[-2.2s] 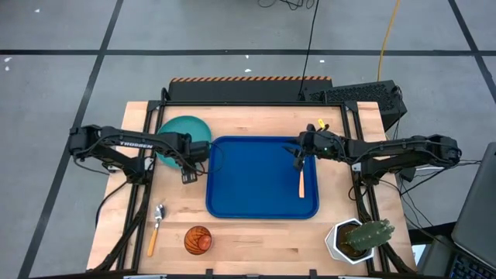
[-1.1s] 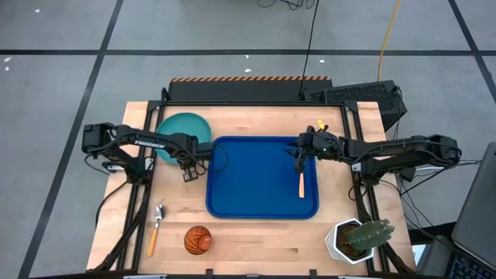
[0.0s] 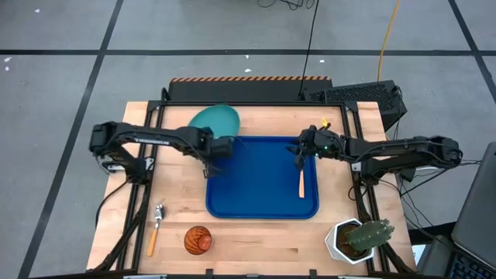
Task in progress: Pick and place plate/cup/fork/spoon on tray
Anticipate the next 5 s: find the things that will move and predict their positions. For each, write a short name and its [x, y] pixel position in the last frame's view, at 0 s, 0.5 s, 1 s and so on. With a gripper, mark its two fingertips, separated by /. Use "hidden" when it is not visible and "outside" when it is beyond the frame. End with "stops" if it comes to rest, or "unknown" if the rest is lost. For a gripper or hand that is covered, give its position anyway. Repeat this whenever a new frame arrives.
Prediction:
teal round plate: [213, 129] [237, 140] [247, 149] [253, 160] [257, 164] [258, 171] stops
robot's left gripper: [213, 154]/[213, 155] [236, 164]/[236, 165] [241, 175]/[241, 176] [247, 186]/[247, 187] [249, 191]/[249, 192] [248, 194]/[248, 195] [250, 195]/[250, 198] [246, 186]/[246, 189] [243, 183]/[243, 187] [218, 224]/[217, 228] [206, 224]/[205, 228]
robot's right gripper: [285, 146]/[287, 141] [303, 136]/[306, 132] [310, 136]/[313, 132] [310, 136]/[313, 132] [310, 137]/[313, 133] [310, 138]/[313, 134] stops

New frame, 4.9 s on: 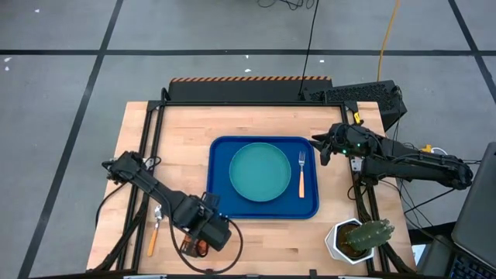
amber translucent cup: [198, 240] [196, 242] [195, 243] [196, 243] [198, 243] [200, 237] [205, 219] [213, 186] [221, 153] [221, 140] [222, 139]
robot's left gripper: [207, 225]/[205, 229] [204, 223]/[202, 227] [202, 225]/[200, 229] [202, 225]/[200, 229] [203, 225]/[202, 228] [204, 224]/[204, 224] [202, 217]/[202, 217] [217, 183]/[217, 183] [215, 144]/[216, 144] [213, 128]/[213, 128] [216, 131]/[216, 131]

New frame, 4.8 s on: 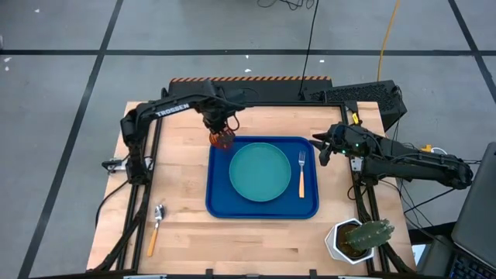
robot's left gripper: [215, 130]/[215, 130] [215, 131]/[216, 131] [217, 131]/[217, 131] [218, 134]/[218, 135] [218, 133]/[219, 136] [217, 134]/[219, 137] [217, 133]/[220, 137] [216, 132]/[219, 139] [223, 117]/[227, 124] [196, 122]/[201, 130] [186, 160]/[188, 168]
robot's right gripper: [310, 140]/[313, 136] [310, 140]/[313, 136] [310, 140]/[313, 136] [310, 140]/[312, 136] [310, 140]/[312, 136] [310, 140]/[312, 136] [310, 140]/[312, 136] [310, 140]/[312, 136] [310, 140]/[312, 136] [307, 144]/[309, 140] [297, 158]/[297, 152]

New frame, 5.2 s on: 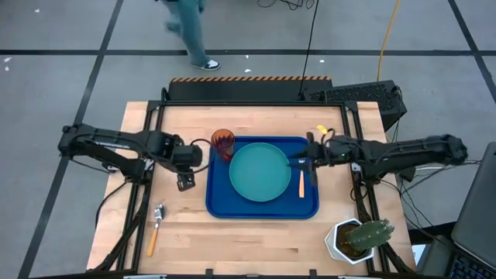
robot's left gripper: [190, 166]/[193, 174] [189, 171]/[192, 179] [182, 176]/[184, 184] [181, 180]/[184, 188] stops
robot's right gripper: [287, 164]/[287, 158] [275, 175]/[274, 168] [271, 187]/[270, 181] [269, 198]/[268, 192] [266, 195]/[265, 188] [264, 200]/[263, 194] [263, 197]/[262, 191] [263, 201]/[262, 195] [263, 202]/[262, 196] [260, 206]/[260, 200] [273, 170]/[275, 163]

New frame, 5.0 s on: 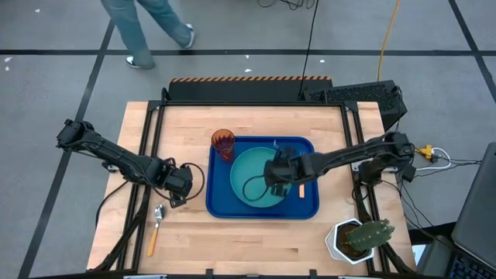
robot's left gripper: [181, 182]/[183, 190] [181, 181]/[183, 190] [181, 181]/[183, 190] [182, 182]/[184, 190] [182, 182]/[184, 190] [181, 182]/[184, 190] [170, 196]/[175, 202] [173, 196]/[179, 201] [168, 201]/[175, 205] [169, 207]/[177, 210] [172, 213]/[179, 215]
robot's right gripper: [273, 170]/[275, 163] [287, 152]/[289, 147] [286, 149]/[289, 144] [281, 155]/[283, 151] [281, 160]/[283, 155] [281, 156]/[283, 151] [281, 148]/[284, 143] [286, 139]/[288, 134] [278, 151]/[279, 145] [270, 145]/[272, 138] [272, 147]/[273, 140]

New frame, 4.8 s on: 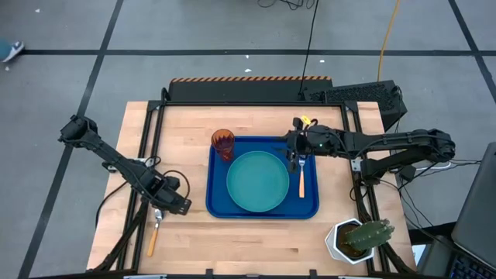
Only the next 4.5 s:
spoon with orange handle: [156, 229] [156, 229] [156, 229] [156, 229] [156, 229] [156, 229] [156, 229] [162, 229] [173, 228] hidden
robot's left gripper: [169, 210]/[177, 212] [169, 219]/[178, 221] [162, 225]/[170, 227] [155, 228]/[164, 230] [152, 227]/[161, 229] [152, 226]/[160, 229] [155, 227]/[160, 228] [159, 229]/[160, 230] [177, 225]/[179, 226] [186, 217]/[187, 217]

